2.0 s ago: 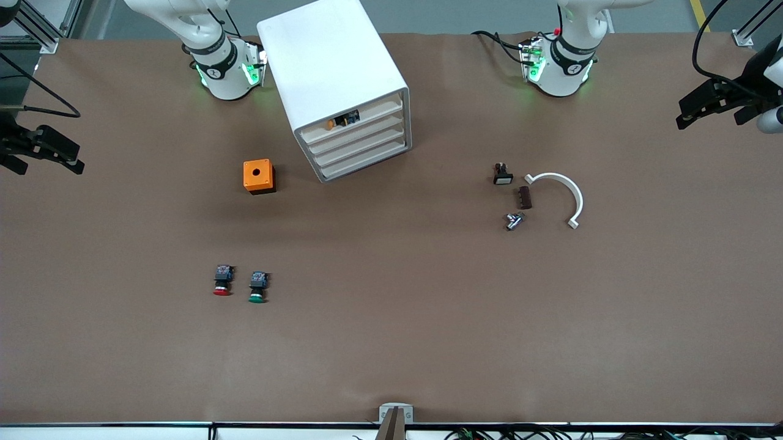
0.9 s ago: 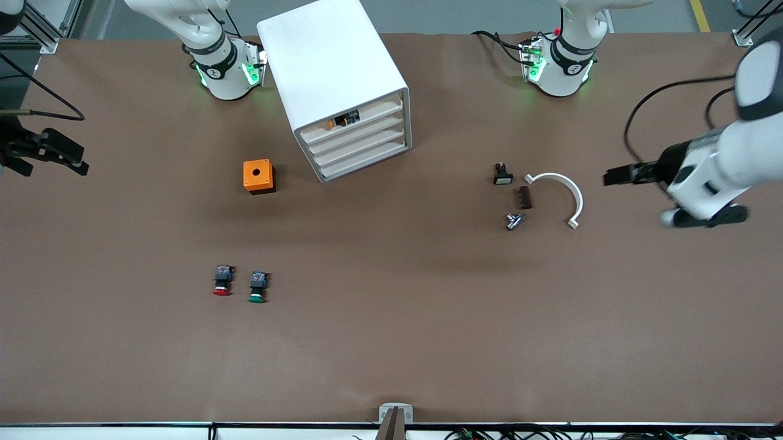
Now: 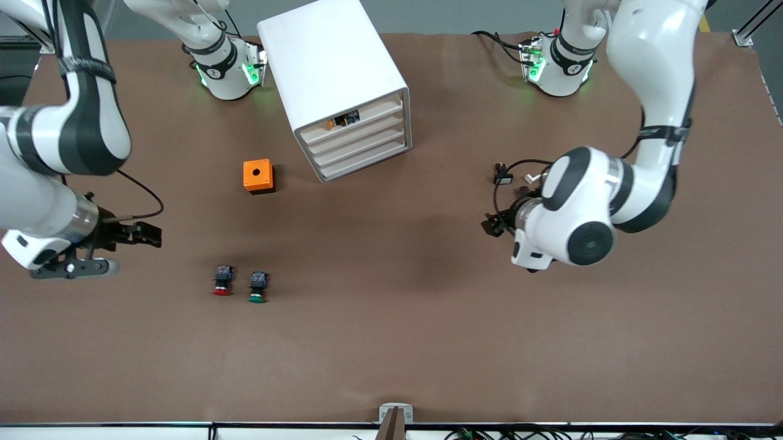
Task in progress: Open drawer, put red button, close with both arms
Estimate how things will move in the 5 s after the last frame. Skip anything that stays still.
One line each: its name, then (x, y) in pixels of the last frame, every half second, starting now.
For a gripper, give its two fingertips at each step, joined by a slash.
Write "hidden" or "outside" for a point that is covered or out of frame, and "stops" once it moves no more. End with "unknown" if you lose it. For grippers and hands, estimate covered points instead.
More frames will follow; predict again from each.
red push button: (223, 280) (223, 280) (223, 280) (223, 280) (223, 280) (223, 280) (222, 282) (219, 282) (227, 269) (259, 239) (301, 203)
white drawer: (340, 104) (340, 104) (340, 104) (340, 104) (340, 104) (340, 104) (342, 107) (355, 134) (365, 152) stops
robot's left gripper: (486, 216)/(518, 195) (439, 202)/(460, 175) (399, 182)/(405, 155) (383, 163)/(380, 144) (372, 154)/(367, 140) (361, 140)/(357, 131) (357, 134)/(356, 131) (378, 175)/(377, 172) (384, 187)/(383, 182) (404, 218)/(402, 197) (462, 252)/(456, 222)
robot's right gripper: (116, 247)/(158, 244) (149, 267)/(186, 265) (187, 269)/(219, 269) (200, 270)/(230, 271) (209, 268)/(237, 269) (213, 271)/(234, 272) (217, 273)/(230, 274) (213, 278)/(226, 279) (219, 262)/(233, 266) (256, 226)/(270, 234) (303, 184)/(314, 197)

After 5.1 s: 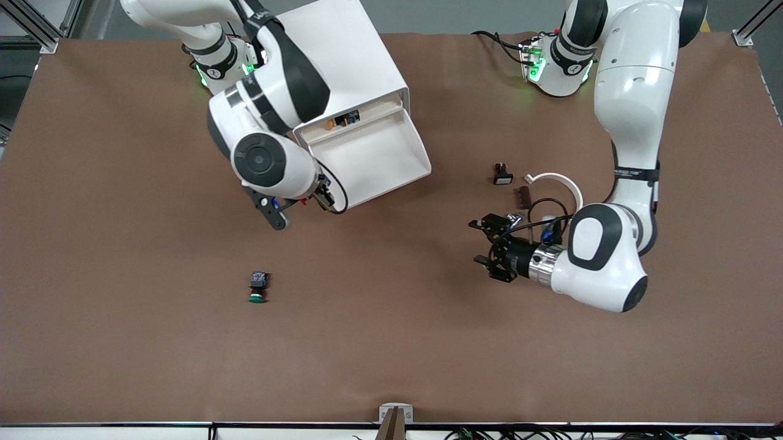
red push button: (313, 193) (351, 186) (371, 183) (375, 181) (376, 181) (376, 181) (376, 181) (373, 175) (359, 149) (351, 133) (351, 133)
white drawer: (366, 155) (366, 155) (366, 155) (366, 155) (366, 155) (366, 155) (366, 155) (363, 149) (349, 121) (340, 104) (340, 104)
robot's left gripper: (474, 256)/(470, 224) (509, 268)/(508, 233) (512, 267)/(517, 229) (493, 266)/(502, 229) (477, 271)/(492, 239) (447, 262)/(470, 236) (409, 236)/(437, 216) (373, 200)/(403, 186) (355, 171)/(385, 159) (345, 151)/(375, 140) (357, 174)/(387, 159)
robot's right gripper: (313, 176)/(324, 189) (357, 173)/(364, 187) (378, 170)/(383, 184) (366, 169)/(378, 202) (249, 193)/(277, 222) (126, 218)/(168, 226) (80, 201)/(127, 205) (76, 176)/(124, 179) (69, 177)/(117, 180) (66, 177)/(114, 181) (58, 177)/(105, 181)

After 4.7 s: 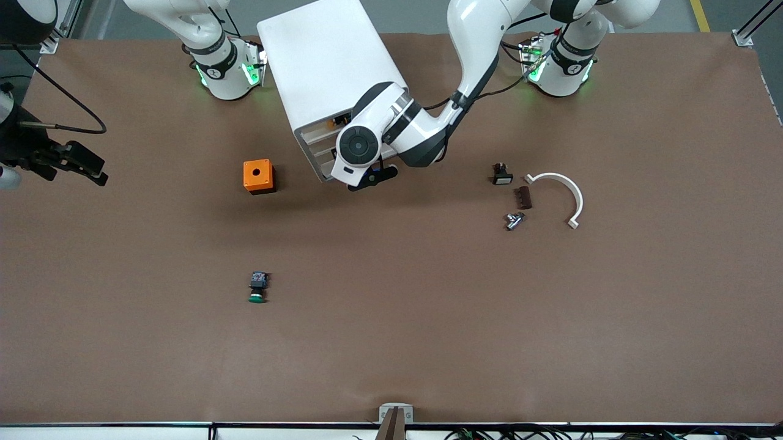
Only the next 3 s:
robot's left gripper: (344, 150)/(374, 138) (400, 219)/(430, 198) (536, 249)/(569, 225) (626, 216)/(666, 195) (643, 186)/(687, 172) (644, 166)/(692, 156) (649, 153)/(698, 145)

